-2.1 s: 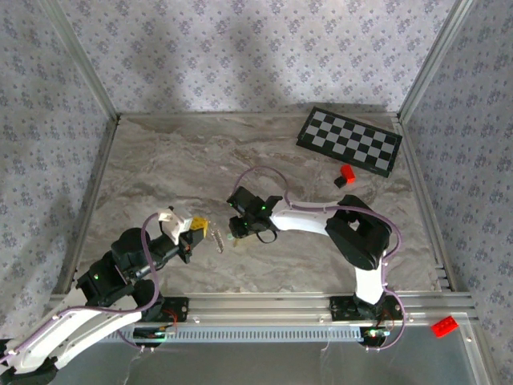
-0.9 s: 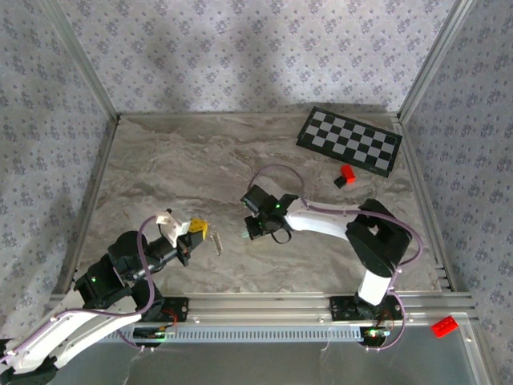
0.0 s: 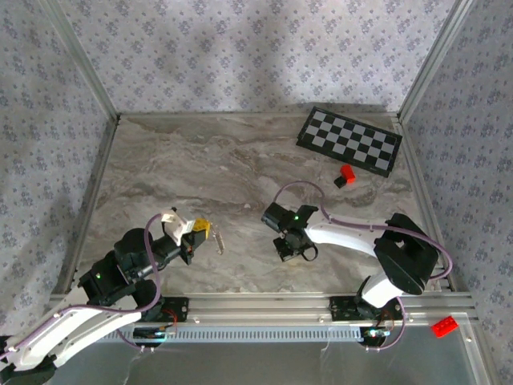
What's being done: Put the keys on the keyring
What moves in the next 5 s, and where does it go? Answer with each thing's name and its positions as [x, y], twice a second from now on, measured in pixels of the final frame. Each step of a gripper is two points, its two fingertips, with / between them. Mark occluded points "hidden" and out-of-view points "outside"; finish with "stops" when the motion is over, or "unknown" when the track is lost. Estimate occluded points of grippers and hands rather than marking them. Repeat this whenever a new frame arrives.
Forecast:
metal keyring with clasp: [217, 238] [219, 237] [221, 239] [236, 245] [238, 243] [235, 244] [238, 245] [239, 244] stops
green-headed key: [289, 258] [289, 259] hidden [284, 249] [285, 249] [285, 249] [288, 254] [292, 266] [293, 267] [294, 270] [295, 276]
robot's left gripper: [209, 223]/[209, 223] [210, 222]/[210, 222] [213, 223]/[214, 223] [229, 229]/[229, 229] [235, 228]/[235, 228] [229, 228]/[229, 228] [230, 230]/[230, 230] [235, 228]/[235, 228] stops
robot's right gripper: [290, 251]/[290, 251] [290, 254]/[292, 253] [288, 253]/[304, 248] [290, 258]/[311, 252] [285, 259]/[310, 252] [287, 259]/[303, 254] [290, 260]/[301, 255] [290, 258]/[296, 256] [290, 258]/[295, 256] [292, 259]/[294, 258] [295, 264]/[296, 264]

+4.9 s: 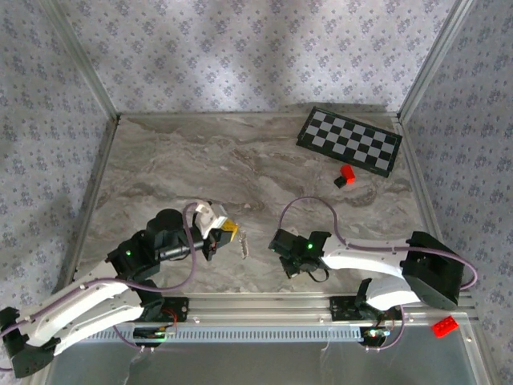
robot's right gripper: [294, 263]/[294, 262] [301, 275]/[301, 275] [297, 276]/[303, 273] [298, 275]/[309, 271] [299, 276]/[305, 274] [299, 275]/[302, 274] [300, 272]/[301, 272] [302, 274]/[302, 274] [298, 271]/[304, 268] [296, 271]/[313, 265] [298, 274]/[311, 270]

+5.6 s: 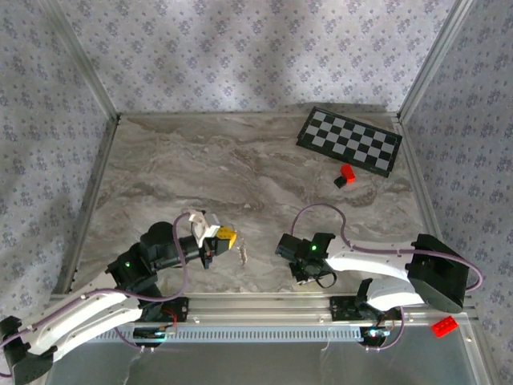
green-headed key: [303, 282] [302, 280] [300, 278] [301, 271] [292, 265] stops
robot's right gripper: [302, 276]/[308, 274] [301, 273]/[304, 271] [303, 271]/[303, 271] [305, 270]/[305, 270] [300, 264]/[300, 264] [291, 258]/[301, 254] [297, 265]/[310, 262] [299, 261]/[306, 260] [301, 259]/[301, 259] [302, 257]/[302, 257] [304, 266]/[304, 266]

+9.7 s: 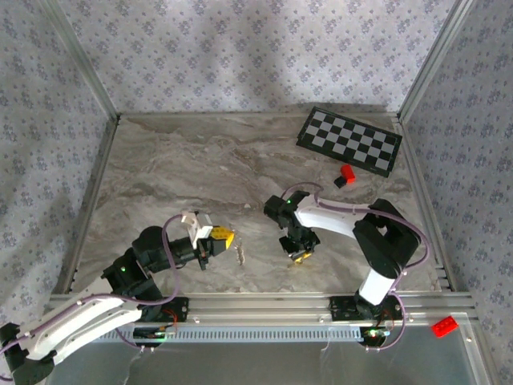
green-headed key: [295, 261] [295, 260] [293, 254] [294, 255] hidden [288, 263] [272, 257] [256, 252] [258, 248] [266, 245] [273, 241]
robot's right gripper: [299, 258]/[304, 256] [295, 260]/[308, 256] [299, 261]/[309, 259] [300, 262]/[306, 260] [303, 261]/[303, 261] [294, 257]/[294, 257] [265, 249]/[265, 248] [252, 248]/[253, 248] [258, 242]/[258, 242] [284, 236]/[284, 236] [279, 231]/[279, 231]

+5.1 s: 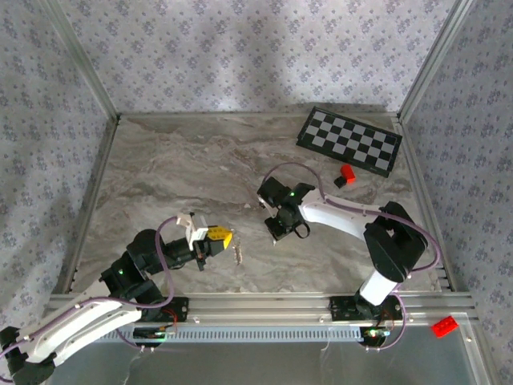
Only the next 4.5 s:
green-headed key: [275, 241] [274, 247] hidden hidden [280, 255] [280, 255] [280, 255] hidden hidden hidden
robot's right gripper: [279, 231]/[279, 231] [287, 246]/[287, 246] [290, 260]/[290, 260] [286, 262]/[293, 258] [287, 267]/[300, 262] [288, 264]/[295, 261] [288, 261]/[290, 260] [292, 263]/[292, 263] [296, 273]/[297, 272] [287, 269]/[295, 265]

